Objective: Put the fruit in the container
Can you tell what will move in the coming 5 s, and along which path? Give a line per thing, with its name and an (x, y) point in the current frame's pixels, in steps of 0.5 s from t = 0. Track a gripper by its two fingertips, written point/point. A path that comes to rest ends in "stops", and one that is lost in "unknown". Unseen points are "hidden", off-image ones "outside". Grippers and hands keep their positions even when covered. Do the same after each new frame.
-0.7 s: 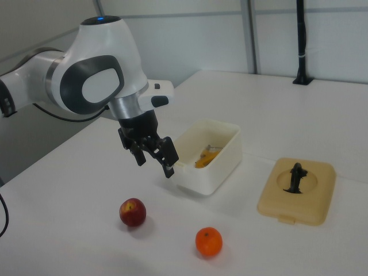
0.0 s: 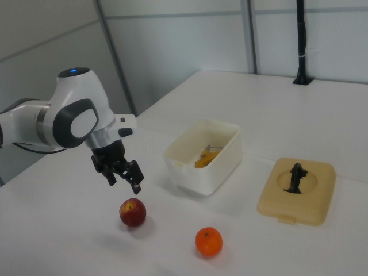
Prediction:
red apple: (133, 212) (133, 212) (133, 212) (134, 207) (140, 198) (162, 170) (183, 143) (193, 156) (202, 170) stops
gripper: (138, 191)/(115, 184) (137, 203)/(118, 197) (135, 212)/(117, 207) (137, 216)/(119, 211) (140, 202)/(126, 197) (160, 155)/(149, 146) (183, 154)/(174, 140) (189, 150)/(179, 135) (190, 173)/(171, 162) (208, 215)/(187, 206) (219, 239)/(197, 230)

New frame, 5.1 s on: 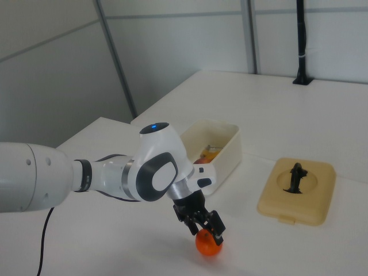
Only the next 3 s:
orange: (209, 241) (211, 222) (208, 198) (189, 160) (190, 146) (202, 146) (203, 147)
gripper: (220, 242)/(197, 233) (225, 251)/(205, 245) (221, 196)/(204, 185) (187, 156)/(177, 141) (194, 157)/(185, 140) (187, 167)/(170, 157) (185, 173)/(160, 164)

